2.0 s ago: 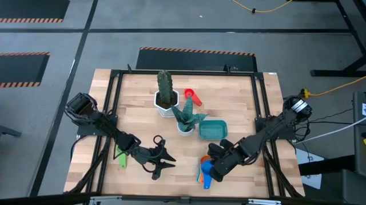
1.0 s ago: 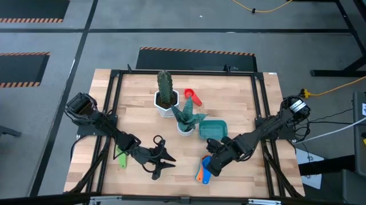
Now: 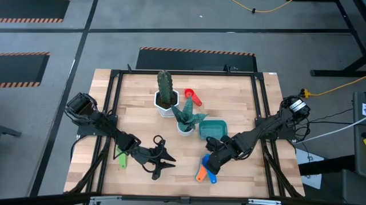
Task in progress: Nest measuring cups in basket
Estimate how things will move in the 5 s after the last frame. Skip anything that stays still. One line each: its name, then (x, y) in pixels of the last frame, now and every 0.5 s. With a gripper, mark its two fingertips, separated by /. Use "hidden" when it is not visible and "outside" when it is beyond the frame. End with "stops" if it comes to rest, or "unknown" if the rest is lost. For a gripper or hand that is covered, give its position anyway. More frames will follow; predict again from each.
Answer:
robot's left gripper: (176, 162)/(176, 166) (176, 162)/(176, 166) (176, 162)/(176, 166) (177, 160)/(177, 165) (180, 155)/(180, 159) (192, 166)/(192, 170) (200, 170)/(199, 174) (200, 170)/(199, 174) (197, 169)/(197, 173) (184, 155)/(183, 160) (163, 138)/(162, 143)
robot's right gripper: (211, 158)/(212, 156) (213, 161)/(214, 159) (229, 169)/(230, 167) (228, 175)/(228, 173) (220, 176)/(221, 175) (215, 178)/(216, 176) (208, 179)/(208, 178) (208, 180)/(209, 179) (215, 176)/(215, 174) (219, 169)/(219, 168) (217, 165)/(217, 164)

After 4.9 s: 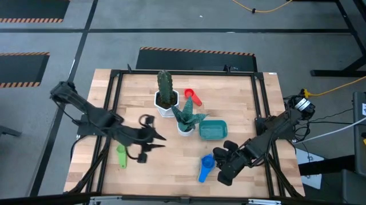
robot's left gripper: (167, 140)/(166, 146) (143, 119)/(143, 124) (139, 117)/(139, 122) stops
robot's right gripper: (217, 167)/(218, 165) (216, 148)/(216, 146) (211, 145)/(211, 143) (211, 145)/(211, 143) (211, 147)/(211, 145) (212, 142)/(212, 140) (212, 141)/(213, 140) (211, 141)/(212, 139) (209, 141)/(210, 140) (210, 140)/(214, 129) (214, 112)/(222, 102)

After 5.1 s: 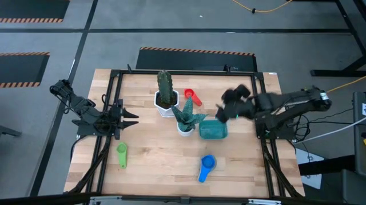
red measuring cup: (193, 97) (193, 97) (193, 97) (193, 97) (193, 97) (193, 97) (193, 97) (191, 97) (190, 96) (191, 94) (196, 106)
robot's right gripper: (216, 105)/(224, 95) (216, 83)/(222, 75) (207, 83)/(212, 79) (197, 95)/(200, 90) (195, 99)/(198, 92) (193, 100)/(196, 92) (192, 103)/(196, 95) (192, 101)/(195, 96) (193, 101)/(194, 97) (194, 98)/(194, 98) (209, 92)/(209, 91)

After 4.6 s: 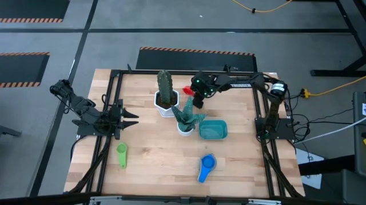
red measuring cup: (192, 93) (197, 109) (203, 126) (204, 148) (206, 154) (212, 144) (209, 145) (206, 145) (203, 147) (200, 149) (200, 147)
robot's left gripper: (139, 118)/(139, 122) (139, 118)/(139, 122) (139, 118)/(139, 122) (139, 118)/(139, 122) (139, 118)/(139, 122) (139, 118)/(139, 122) (139, 118)/(139, 122) (148, 124)/(148, 128) (169, 128)/(169, 133) (190, 132)/(191, 137) (193, 135)/(194, 140)
robot's right gripper: (194, 97)/(194, 97) (213, 91)/(214, 91) (220, 118)/(220, 117) (205, 155)/(206, 155) (206, 167)/(206, 167) (218, 135)/(218, 135) (211, 142)/(211, 141) (208, 145)/(208, 145) (201, 155)/(201, 155) (199, 154)/(199, 154) (199, 152)/(199, 152)

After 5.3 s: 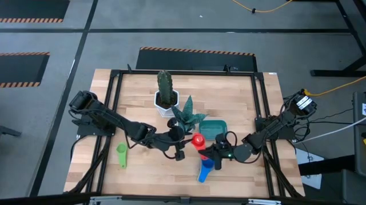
red measuring cup: (200, 145) (198, 142) (198, 141) (198, 139) (197, 145) (196, 152) (200, 159) (207, 169) stops
robot's left gripper: (193, 134)/(194, 139) (193, 132)/(194, 136) (194, 129)/(195, 132) (195, 129)/(195, 131) (194, 132)/(194, 132) (198, 142)/(198, 142) (202, 148)/(202, 148) (211, 160)/(211, 160) (209, 160)/(209, 160) (206, 159)/(206, 159) (207, 157)/(207, 158)
robot's right gripper: (199, 152)/(199, 151) (197, 149)/(197, 148) (197, 147)/(197, 146) (196, 147)/(197, 146) (197, 155)/(197, 152) (213, 142)/(214, 139) (222, 130)/(223, 127) (222, 132)/(223, 129) stops

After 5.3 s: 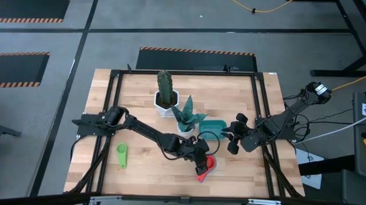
green measuring cup: (122, 154) (122, 154) (122, 154) (122, 154) (122, 154) (122, 154) (122, 154) (122, 154) (122, 154) (134, 158) (146, 162)
robot's left gripper: (207, 156)/(207, 159) (207, 153)/(208, 156) (192, 150)/(193, 154) (146, 134)/(148, 137) (125, 133)/(128, 136) (117, 147)/(120, 149) (116, 144)/(118, 145) (115, 143)/(118, 145) (117, 145)/(119, 147) (119, 147)/(122, 149) (138, 153)/(138, 154)

